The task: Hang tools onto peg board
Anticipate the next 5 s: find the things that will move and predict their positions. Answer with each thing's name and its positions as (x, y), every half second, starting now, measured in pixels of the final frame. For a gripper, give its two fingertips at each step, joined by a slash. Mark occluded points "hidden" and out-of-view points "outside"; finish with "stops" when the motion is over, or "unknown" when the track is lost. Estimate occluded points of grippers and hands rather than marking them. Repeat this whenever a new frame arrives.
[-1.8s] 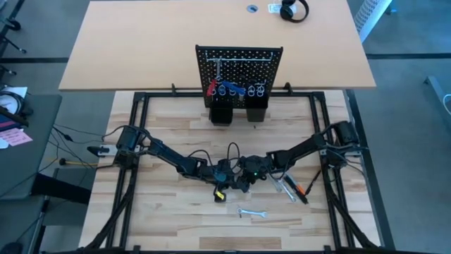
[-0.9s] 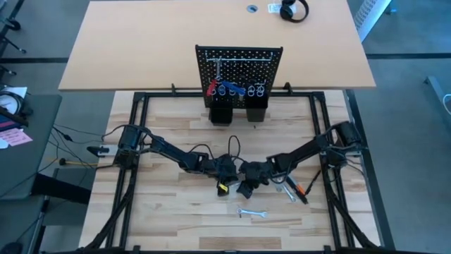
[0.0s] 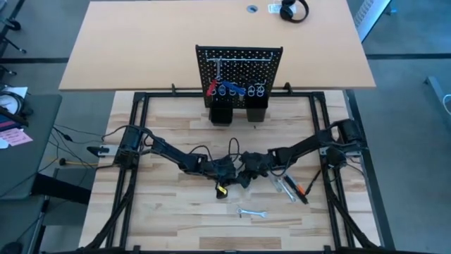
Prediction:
silver wrench: hidden (242, 183) (244, 181) (243, 182) (242, 182) hidden hidden hidden (228, 129) (223, 130) (218, 130)
robot's left gripper: (234, 187)/(234, 187) (234, 185)/(234, 185) (235, 185)/(235, 185) (235, 185)/(235, 185) (235, 184)/(235, 184) (235, 184)/(235, 184) (234, 182)/(234, 182) (216, 155)/(216, 155) (212, 152)/(212, 152) (212, 152)/(212, 152) (217, 161)/(217, 161)
robot's right gripper: (234, 184)/(238, 179) (233, 188)/(237, 183) (234, 185)/(237, 181) (241, 182)/(245, 177) (237, 193)/(241, 189) (240, 191)/(242, 188) (244, 186)/(244, 185) (242, 167)/(242, 166) (225, 134)/(226, 133) (221, 112)/(222, 111) (217, 124)/(217, 123)

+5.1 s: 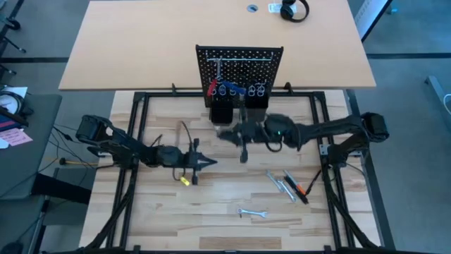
silver wrench: (217, 131) (223, 155) (223, 155) (223, 155) (223, 156) (223, 156) (223, 153) (223, 151) (219, 146) (217, 146) (214, 146)
robot's left gripper: (217, 162)/(217, 162) (225, 153)/(225, 163) (234, 157)/(233, 168) (228, 155)/(228, 164) (227, 158)/(227, 159) (227, 158)/(227, 158) (227, 154)/(227, 155) (225, 146)/(225, 152) (221, 144)/(221, 153) (221, 148)/(221, 150) (220, 148)/(220, 148)
robot's right gripper: (218, 135)/(218, 134) (221, 158)/(221, 156) (221, 158)/(220, 156) (221, 158)/(220, 156) (221, 158)/(220, 156) (222, 160)/(222, 149) (222, 156)/(222, 153) (223, 152)/(223, 151) (220, 149)/(220, 149) (218, 151)/(218, 150) (218, 155)/(219, 145)

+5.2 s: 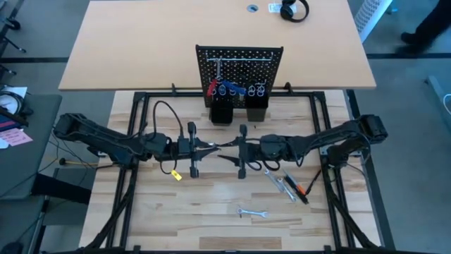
silver wrench: (214, 146) (214, 147) (215, 147) (215, 147) (215, 147) (216, 134) (218, 98) (220, 75) (224, 74) stops
robot's left gripper: (219, 147)/(219, 147) (219, 147)/(219, 147) (219, 147)/(219, 147) (219, 147)/(219, 147) (219, 147)/(219, 147) (218, 146)/(218, 148) (190, 124)/(192, 130) stops
robot's right gripper: (218, 155)/(219, 146) (217, 155)/(217, 151) (213, 155)/(213, 151) (214, 155)/(214, 152) (215, 157)/(215, 151) (217, 150)/(217, 149) (226, 104)/(227, 103) (217, 93)/(217, 92) (224, 88)/(224, 88) stops

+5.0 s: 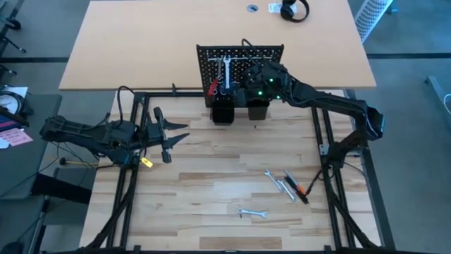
silver wrench: (227, 73) (228, 73) (238, 78) (233, 78) (231, 76) (230, 74) (229, 72) (230, 70) (229, 70) (229, 71) (229, 82)
robot's right gripper: (225, 89)/(226, 89) (225, 90)/(226, 90) (234, 95)/(235, 95) (228, 97)/(228, 97) (224, 91)/(225, 91) (225, 91)/(225, 91) (225, 88)/(225, 88) (226, 84)/(227, 84) (226, 85)/(227, 85) (224, 87)/(227, 87) (223, 92)/(227, 91)

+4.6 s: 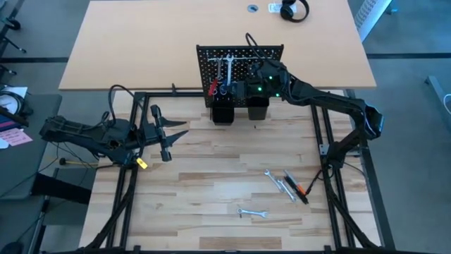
silver wrench: (229, 71) (229, 84) (229, 97) (227, 109) (226, 111) (226, 111) hidden hidden hidden hidden hidden
robot's left gripper: (187, 123)/(188, 129) (187, 123)/(188, 129) (187, 123)/(188, 130) (187, 123)/(188, 130) (191, 130)/(193, 137) (213, 125)/(216, 130) (219, 112)/(224, 118) (219, 109)/(225, 114) (220, 111)/(227, 116) (223, 113)/(226, 115) (226, 113)/(226, 113)
robot's right gripper: (224, 88)/(227, 87) (223, 94)/(228, 94) (223, 101)/(227, 100) (227, 127)/(229, 121) (236, 157)/(240, 148) (269, 154)/(275, 147) (270, 158)/(276, 152) stops

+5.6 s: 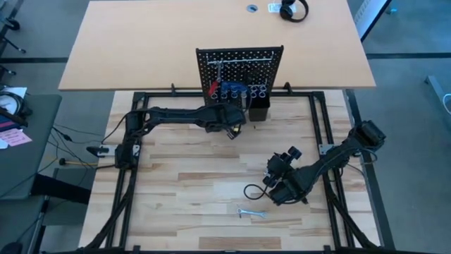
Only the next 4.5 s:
silver wrench: hidden hidden hidden hidden hidden hidden hidden (216, 140) (204, 145) (200, 146)
robot's left gripper: (226, 117)/(226, 117) (222, 115)/(222, 115) (220, 111)/(220, 111) (220, 106)/(220, 106) (220, 107)/(220, 107) (218, 112)/(218, 112) (220, 124)/(220, 124) (209, 135)/(209, 135) (205, 150)/(205, 150) (204, 149)/(204, 149)
robot's right gripper: (269, 160)/(274, 153) (269, 160)/(274, 153) (269, 160)/(274, 153) (269, 160)/(274, 153) (269, 160)/(274, 153) (268, 160)/(274, 154) (268, 160)/(273, 154) (258, 160)/(263, 153) (220, 173)/(221, 163) (201, 162)/(202, 151)

